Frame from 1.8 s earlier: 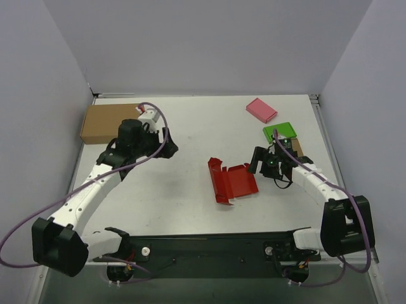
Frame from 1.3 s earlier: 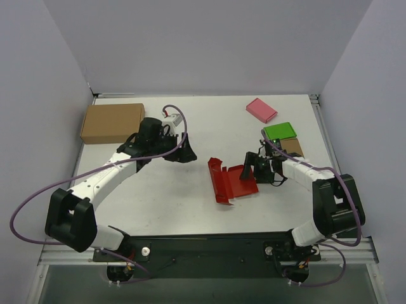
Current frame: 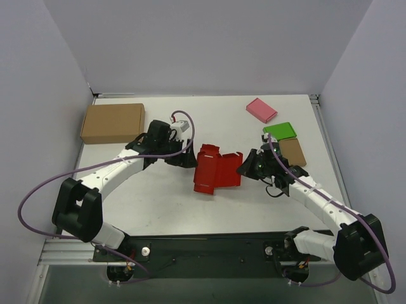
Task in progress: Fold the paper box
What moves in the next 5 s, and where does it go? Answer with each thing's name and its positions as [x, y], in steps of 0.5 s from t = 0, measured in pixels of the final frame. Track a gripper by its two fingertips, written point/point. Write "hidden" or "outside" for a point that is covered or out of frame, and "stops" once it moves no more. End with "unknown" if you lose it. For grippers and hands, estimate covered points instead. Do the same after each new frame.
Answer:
red paper box: [216, 169] [217, 169] [218, 168] [218, 177] [215, 188] [213, 193] [213, 195] [216, 190] [219, 174] [207, 157] [203, 162]
robot's left gripper: [184, 161]/[197, 165] [187, 167]/[199, 170] [199, 170]/[199, 170] [198, 170]/[198, 170] [194, 180]/[194, 180] [194, 181]/[194, 181] [194, 182]/[194, 182] [193, 183]/[193, 183] [156, 143]/[171, 152] [168, 160]/[179, 163] [177, 155]/[183, 158]
robot's right gripper: [237, 170]/[239, 171] [238, 170]/[240, 171] [238, 169]/[240, 169] [242, 166]/[260, 167] [224, 172]/[241, 160] [219, 175]/[237, 162] [216, 174]/[228, 164] [219, 170]/[221, 169] [225, 165]/[227, 164] [221, 145]/[223, 144] [220, 150]/[221, 149]

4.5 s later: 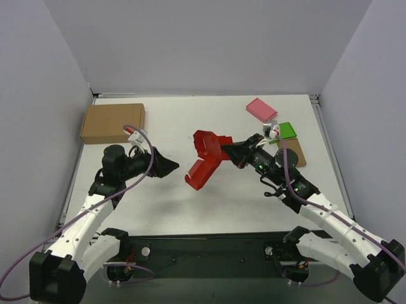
red paper box: [207, 157] [203, 162] [203, 164] [204, 165] [204, 171] [200, 179] [199, 182] [203, 184] [204, 189] [206, 197] [207, 196]
robot's left gripper: [167, 161]/[178, 164] [176, 154]/[182, 157] [192, 163]/[196, 166] [197, 162]/[198, 162] [192, 165]/[192, 165] [184, 172]/[184, 172] [184, 175]/[184, 175] [186, 176]/[186, 176] [182, 174]/[186, 178] [176, 156]/[182, 164] [184, 165]/[191, 177]
robot's right gripper: [221, 146]/[223, 145] [220, 149]/[221, 148] [221, 151]/[223, 150] [222, 152]/[223, 150] [229, 156]/[238, 150] [222, 166]/[240, 155] [213, 169]/[229, 159] [216, 163]/[218, 162] [215, 168]/[217, 166] [216, 176]/[217, 174] [216, 175]/[217, 173]

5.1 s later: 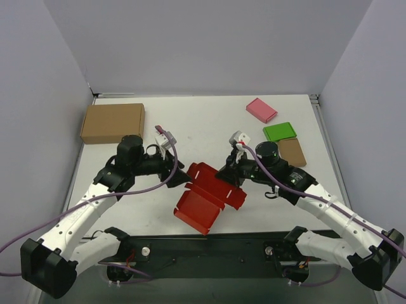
red paper box: [207, 196] [207, 198] [203, 197] [201, 196] [203, 195] [203, 197] [202, 198] [202, 200] stops
robot's left gripper: [184, 166]/[191, 178] [189, 173]/[189, 173] [190, 175]/[190, 175] [177, 173]/[188, 177] [182, 190]/[190, 191] [191, 197]/[196, 197] [193, 201]/[197, 201] [189, 182]/[198, 185] [190, 176]/[199, 183] [195, 174]/[203, 181] [200, 177]/[205, 182]
robot's right gripper: [215, 175]/[217, 173] [214, 177]/[215, 175] [212, 179]/[214, 177] [211, 179]/[213, 177] [211, 180]/[212, 178] [210, 184]/[211, 182] [207, 190]/[208, 187] [213, 187]/[214, 185] stops

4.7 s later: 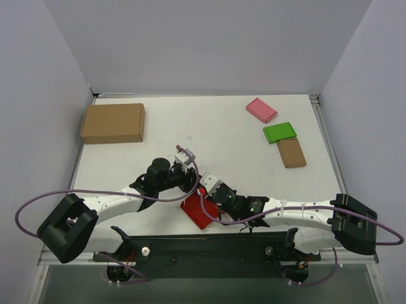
red paper box: [202, 203] [202, 203] [202, 200] [201, 196] [200, 197] [199, 197] [201, 198] [205, 197] [207, 194] stops
robot's left gripper: [198, 175]/[204, 181] [202, 178]/[204, 179] [201, 180]/[201, 180] [182, 176]/[182, 176] [180, 176]/[180, 176] [181, 177]/[181, 177] [183, 180]/[183, 180] [183, 182]/[185, 183] [174, 175]/[188, 182] [161, 184]/[176, 186] [171, 188]/[183, 191]
robot's right gripper: [215, 188]/[216, 186] [215, 188]/[217, 186] [213, 192]/[227, 179] [204, 180]/[223, 180] [192, 173]/[204, 183] [193, 171]/[202, 182] [198, 170]/[204, 180] [201, 174]/[202, 176] stops

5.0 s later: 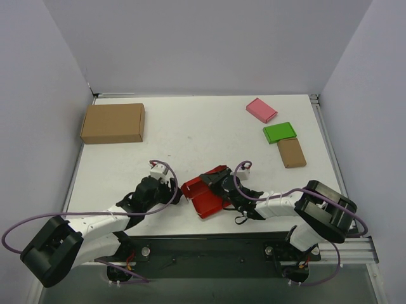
robot's left gripper: [170, 188]/[182, 191] [182, 188]/[188, 191] [184, 192]/[192, 198] [185, 193]/[192, 198] [188, 190]/[194, 194] [189, 187]/[192, 189] [187, 185]/[190, 186] [188, 182]/[191, 184] [189, 181]/[192, 182] [190, 180]/[192, 181] [186, 177]/[188, 178]

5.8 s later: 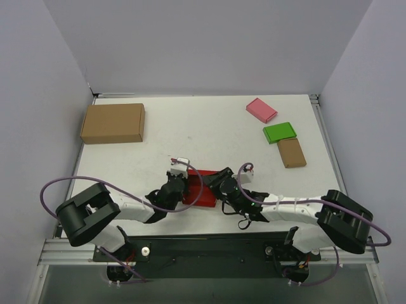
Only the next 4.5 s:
red paper box: [201, 187] [197, 189] [197, 193] [197, 193] [194, 191] [194, 190] [198, 198] [199, 200] [200, 201] [203, 202]
robot's left gripper: [186, 174]/[187, 174] [182, 177]/[183, 177] [185, 185]/[185, 185] [184, 184]/[185, 184] [184, 180]/[184, 180] [180, 179]/[185, 180] [176, 178]/[187, 181] [176, 175]/[187, 178] [175, 179]/[186, 180] [173, 177]/[185, 178]
robot's right gripper: [203, 176]/[207, 182] [219, 176]/[236, 181] [219, 186]/[237, 183] [221, 188]/[223, 187] stops

